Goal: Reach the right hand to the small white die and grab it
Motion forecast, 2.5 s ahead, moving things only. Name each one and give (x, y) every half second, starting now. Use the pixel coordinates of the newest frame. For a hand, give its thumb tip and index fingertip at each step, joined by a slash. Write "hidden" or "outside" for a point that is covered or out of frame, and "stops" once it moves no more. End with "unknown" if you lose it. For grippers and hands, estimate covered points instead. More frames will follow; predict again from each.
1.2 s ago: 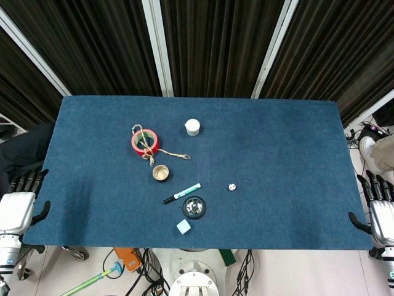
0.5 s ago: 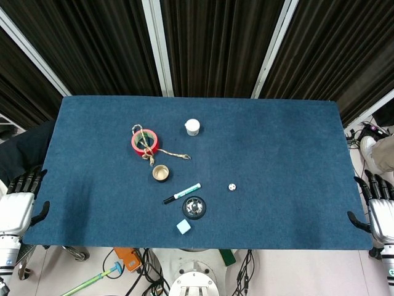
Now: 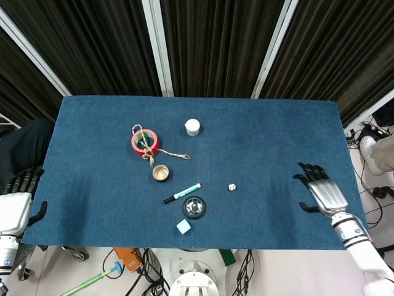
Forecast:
small white die: (232, 187) (232, 187) (232, 187) (232, 187) (228, 184) (213, 167)
right robot hand: (300, 203)/(293, 177) (255, 195)/(247, 179) (238, 192)/(232, 181) (235, 190)/(231, 183) (230, 188)/(228, 180) (216, 171)/(213, 163)

